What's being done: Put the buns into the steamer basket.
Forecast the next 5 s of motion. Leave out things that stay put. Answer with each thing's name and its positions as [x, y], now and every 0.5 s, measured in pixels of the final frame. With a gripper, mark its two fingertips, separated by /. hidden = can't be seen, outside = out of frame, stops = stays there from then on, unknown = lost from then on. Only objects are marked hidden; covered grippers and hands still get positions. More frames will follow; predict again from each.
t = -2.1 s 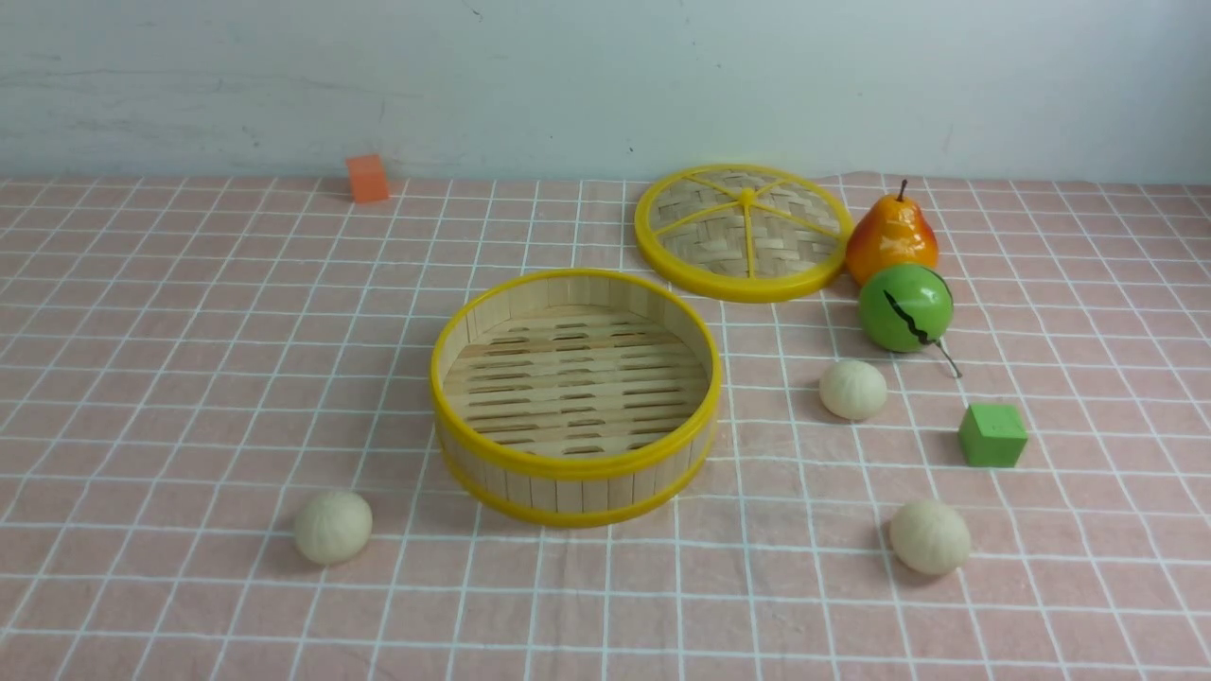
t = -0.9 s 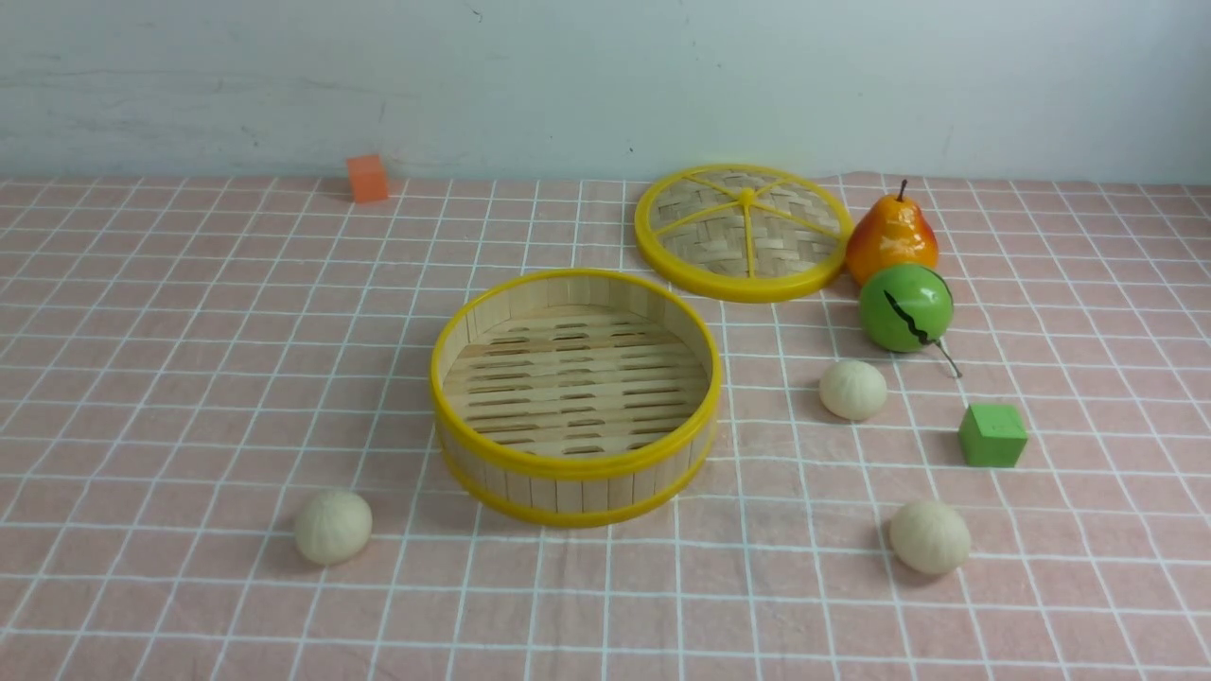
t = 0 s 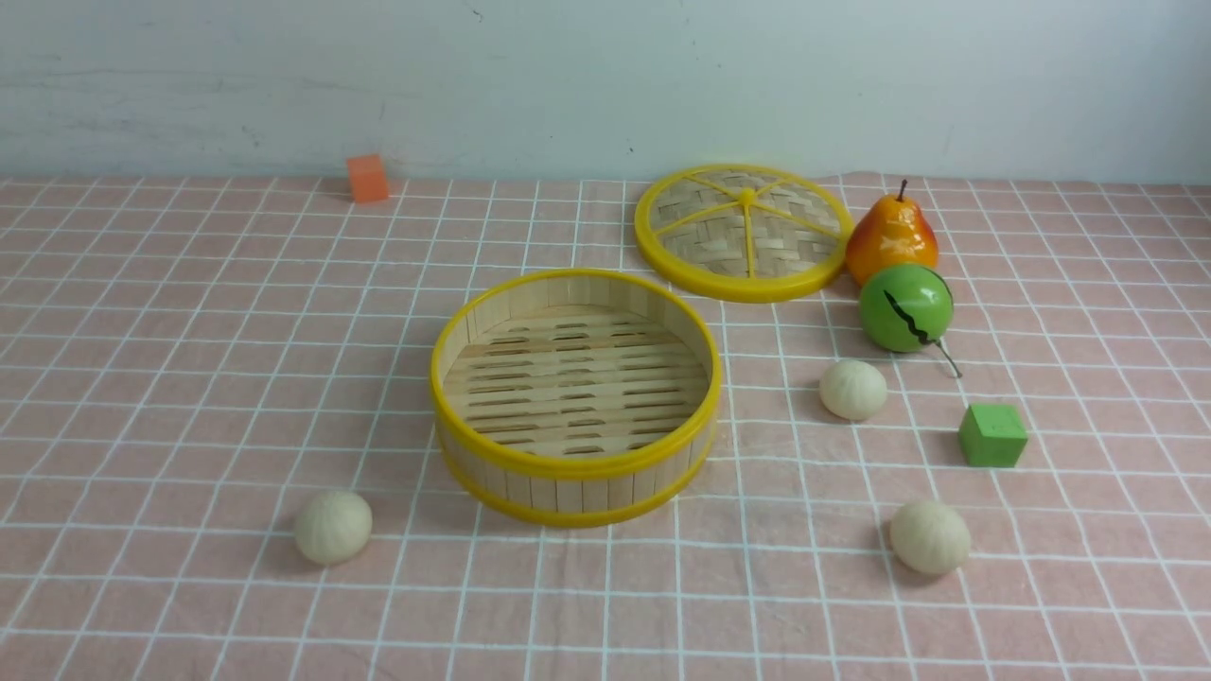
robot's left gripper: outside outside outside outside outside outside/[24, 646] outside outside outside outside outside

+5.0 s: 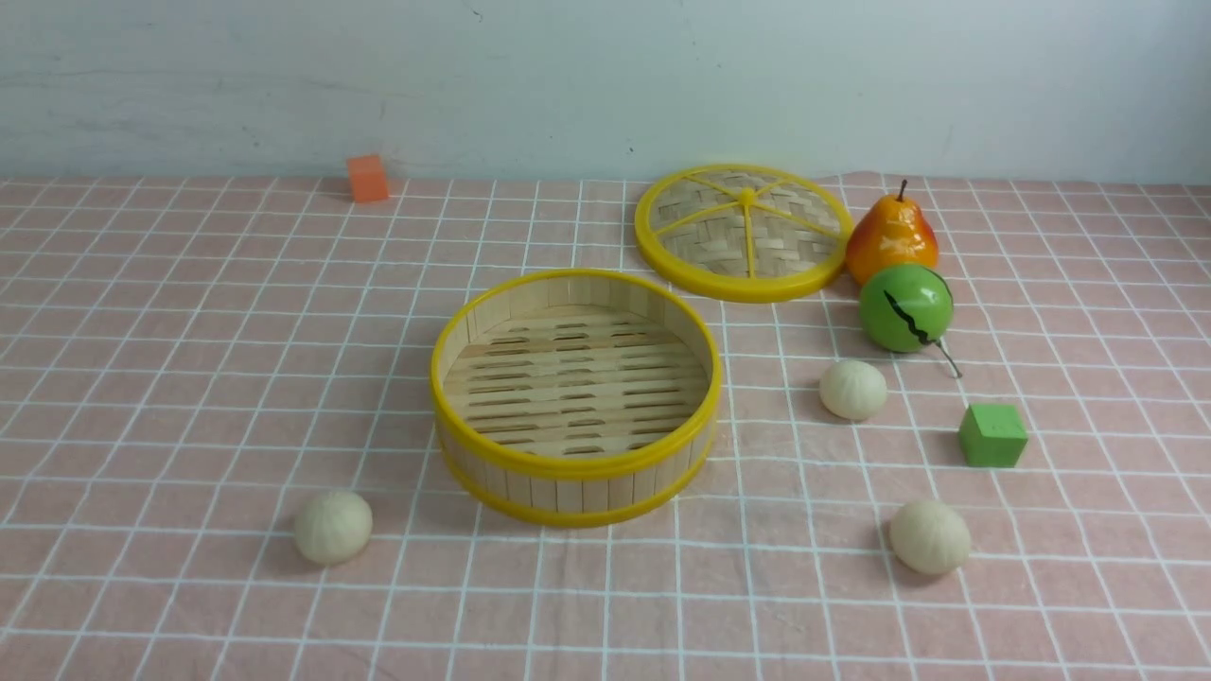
white bun: [333, 526] [333, 526] [333, 526] [333, 526] [333, 526] [333, 526] [333, 526] [333, 526] [333, 526] [333, 526] [344, 502]
robot's left gripper: outside outside outside outside outside outside outside outside outside outside [158, 328]/[158, 328]

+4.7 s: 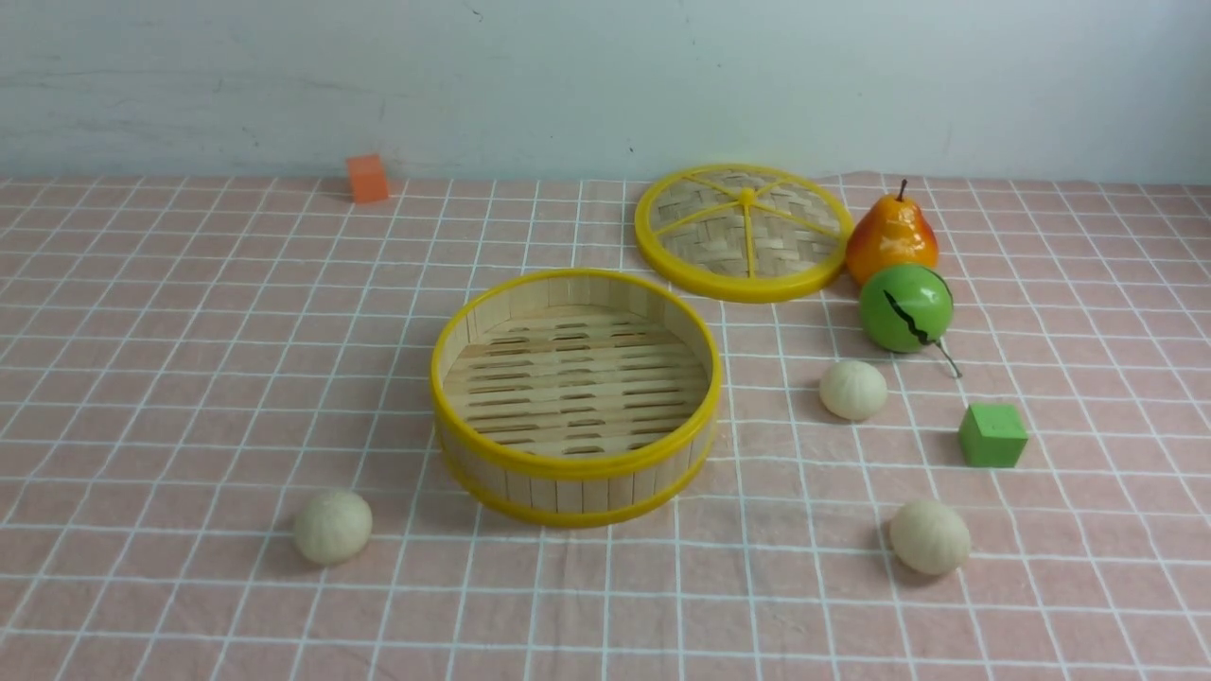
white bun: [333, 526] [351, 486] [370, 446] [388, 407] [514, 362] [508, 382] stops
white bun: [929, 535] [929, 535] [929, 535] [929, 535] [929, 535] [929, 535] [928, 500] [715, 335] [600, 397] stops
robot's left gripper: outside [278, 415]/[281, 414] [305, 495]/[347, 491] [376, 400]/[376, 400] [520, 355]/[525, 356] [451, 249]/[513, 257] [187, 323]/[187, 323] [47, 665]/[47, 665] [45, 663]/[45, 663] [63, 649]/[63, 649] [82, 648]/[83, 648]
robot's right gripper: outside [1195, 625]/[1201, 624] [1149, 563]/[1161, 561] [1135, 554]/[1151, 552] [1112, 607]/[1134, 604] [951, 515]/[1000, 495] [911, 519]/[922, 514] [703, 306]/[706, 304] [565, 394]/[594, 363] [768, 312]/[821, 288] [832, 379]/[875, 364]

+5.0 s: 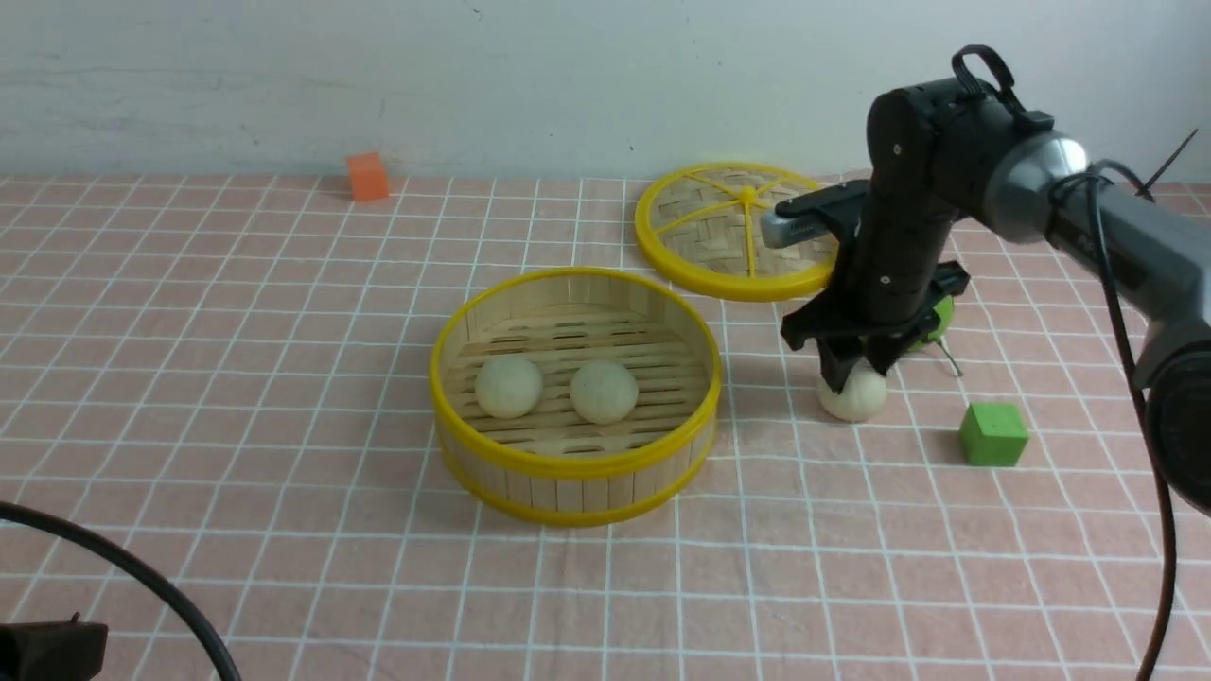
white bun: [851, 390] [765, 330] [596, 347] [605, 342] [645, 327] [636, 339] [644, 338] [652, 337] stops
robot's left gripper: [82, 648]/[83, 648] [90, 628]/[93, 629] [107, 635]/[111, 635] [104, 642]/[108, 643] [104, 643]/[107, 644] [103, 643]/[108, 644] outside outside stops
robot's right gripper: [832, 379]/[875, 364] [747, 278]/[750, 276] [576, 334]/[584, 326] [598, 322]/[601, 320] [639, 307]/[642, 305] [623, 328]/[644, 315] [744, 12]/outside [1082, 200]/[1083, 199] [1041, 582]/[1041, 582] [1156, 621]/[1157, 621] outside

